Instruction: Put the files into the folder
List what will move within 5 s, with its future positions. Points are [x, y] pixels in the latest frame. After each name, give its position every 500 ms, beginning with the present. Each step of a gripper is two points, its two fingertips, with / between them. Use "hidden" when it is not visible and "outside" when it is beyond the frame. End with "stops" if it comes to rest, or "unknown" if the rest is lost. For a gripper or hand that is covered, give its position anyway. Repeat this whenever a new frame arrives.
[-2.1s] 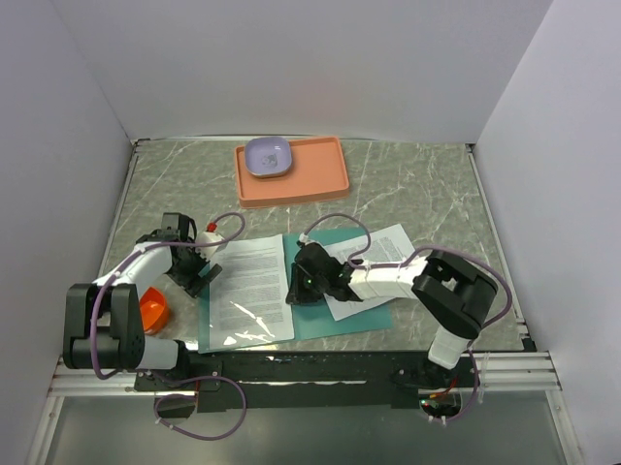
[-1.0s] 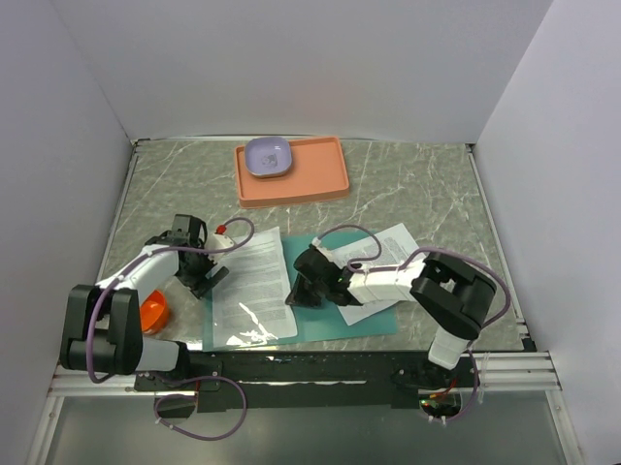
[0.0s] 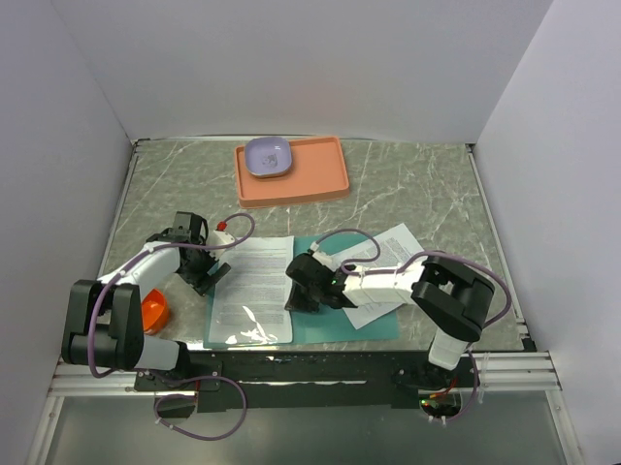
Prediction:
teal folder with metal clip: [301, 289] [301, 289] [301, 289] [301, 289] [301, 289] [299, 286] [293, 279] stops
printed sheet in glossy sleeve: [252, 290] [249, 290] [249, 291] [249, 291] [249, 290] [247, 288] [241, 279] [241, 274] stops
robot's left gripper: [187, 270]/[208, 291] [187, 270]/[208, 291] [179, 259]/[202, 278] [190, 230]/[214, 248] [222, 239]/[240, 255] [220, 245]/[238, 260] [218, 242]/[237, 259] [216, 239]/[240, 257] [194, 233]/[223, 245] [247, 243]/[271, 263] [266, 258]/[286, 271]
robot's right gripper: [287, 307]/[287, 307] [284, 305]/[284, 305] [280, 305]/[286, 307] [280, 299]/[296, 301] [299, 299]/[315, 299] [303, 297]/[313, 297] [298, 288]/[302, 289] [295, 282]/[302, 284] [288, 273]/[302, 273] [305, 282]/[319, 281] [308, 281]/[315, 282]

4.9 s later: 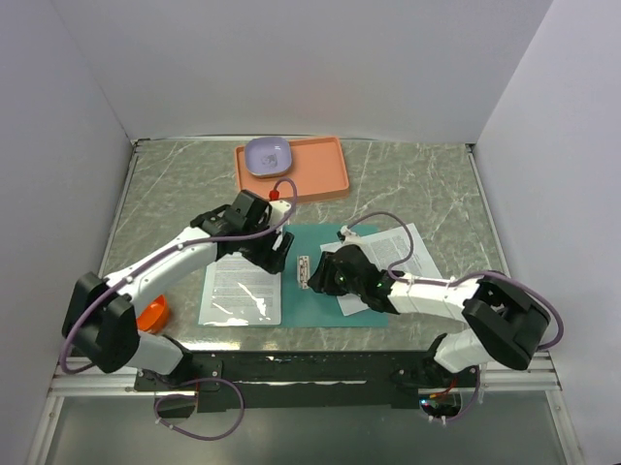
teal folder with metal clip: [293, 275] [291, 274] [286, 271] [286, 271] [286, 271] [284, 271] stops
printed sheet in glossy sleeve: [243, 274] [241, 272] [236, 268] [235, 268] [235, 268] [234, 267] [233, 266] [231, 260] stops
robot's left gripper: [262, 255]/[284, 269] [280, 267]/[291, 273] [287, 279]/[295, 285] [286, 280]/[293, 284] [285, 282]/[291, 286] [287, 279]/[291, 281] [288, 281]/[291, 282] [287, 280]/[289, 281] [287, 278]/[289, 280] [299, 270]/[300, 271] [293, 243]/[294, 244]
robot's right gripper: [309, 281]/[319, 282] [307, 283]/[309, 284] [303, 282]/[303, 282] [302, 281]/[302, 281] [302, 282]/[302, 282] [300, 282]/[300, 282] [300, 283]/[300, 283] [297, 281]/[297, 281] [295, 280]/[295, 280] [296, 282]/[296, 282] [297, 287]/[297, 287]

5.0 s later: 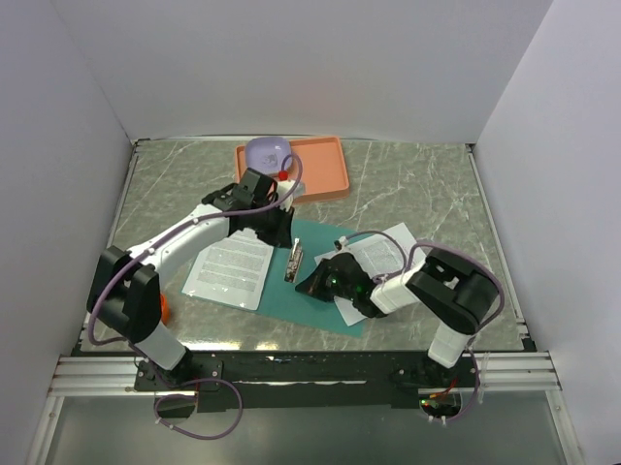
white printed paper sheet: [376, 273] [376, 273] [376, 273] [376, 273] [376, 273] [372, 273] [362, 272] [347, 276] [332, 271] [323, 270] [320, 269]
robot's left gripper: [290, 246]/[292, 247] [272, 257]/[279, 261] [273, 255]/[284, 261] [274, 257]/[285, 263] [273, 259]/[284, 264] [273, 260]/[283, 266] [273, 260]/[282, 266] [277, 253]/[286, 258] stops
robot's right gripper: [298, 288]/[298, 288] [327, 269]/[336, 272] [383, 276]/[398, 289] [397, 298]/[410, 313] [400, 292]/[409, 305] [401, 295]/[401, 295] [397, 286]/[397, 286] [381, 285]/[381, 285] [364, 262]/[364, 262] [355, 256]/[355, 256] [351, 258]/[351, 258]

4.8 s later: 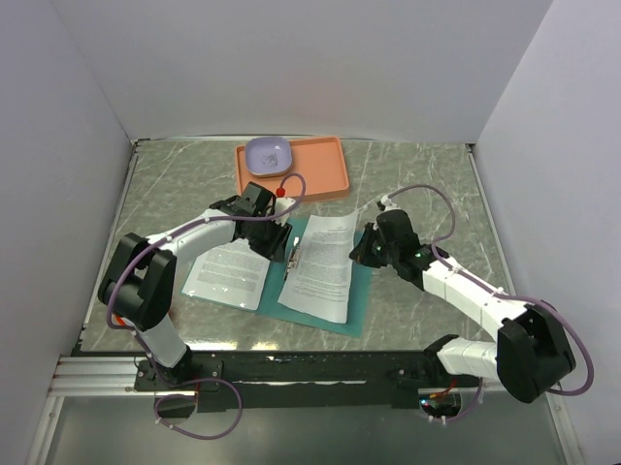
robot's right gripper: [351, 255]/[351, 255] [351, 261]/[351, 261] [352, 267]/[352, 267] [353, 266]/[353, 266] [353, 260]/[353, 260] [348, 265]/[348, 265] [351, 267]/[351, 267] [357, 263]/[357, 263] [356, 263]/[356, 263] [355, 265]/[355, 265] [348, 264]/[370, 269]

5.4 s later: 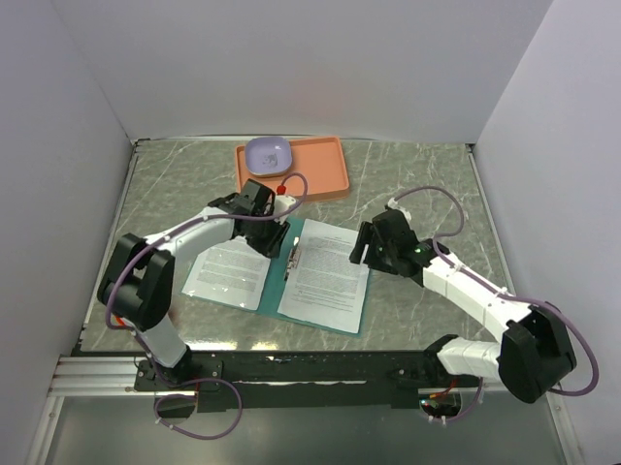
robot's left gripper: [270, 250]/[278, 256] [242, 240]/[251, 245] [236, 251]/[245, 256] [236, 251]/[245, 256] [236, 251]/[244, 256] [235, 251]/[243, 256] [235, 251]/[243, 256] [234, 252]/[242, 256] [232, 253]/[240, 257] [230, 254]/[238, 258] [253, 212]/[267, 221]
robot's right gripper: [352, 257]/[375, 263] [315, 227]/[328, 231] [294, 220]/[305, 224] [287, 230]/[299, 234] [283, 230]/[293, 234] [283, 231]/[292, 235] [283, 233]/[292, 237] [279, 235]/[288, 239] [273, 242]/[282, 245] [269, 254]/[279, 257] [293, 247]/[305, 249]

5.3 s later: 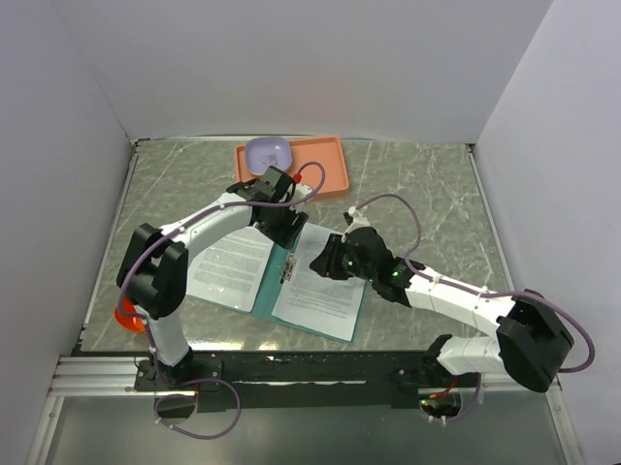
white printed paper sheet: [324, 280] [324, 280] [324, 280] [324, 280] [324, 279] [325, 277] [329, 267] [330, 265] stops
robot's left gripper: [277, 236]/[292, 247] [282, 234]/[299, 245] [284, 241]/[302, 250] [283, 240]/[301, 248] [283, 239]/[301, 247] [283, 239]/[300, 247] [283, 240]/[300, 248] [282, 236]/[307, 246] [287, 228]/[314, 238] [280, 229]/[307, 239] [279, 231]/[306, 241]
robot's right gripper: [312, 264]/[318, 265] [309, 271]/[321, 272] [293, 299]/[301, 296] [273, 331]/[278, 329] [284, 334]/[288, 333] [308, 328]/[311, 328] [328, 318]/[331, 318] [339, 315]/[342, 316] [349, 312]/[352, 313] [318, 292]/[318, 292] [303, 267]/[303, 267]

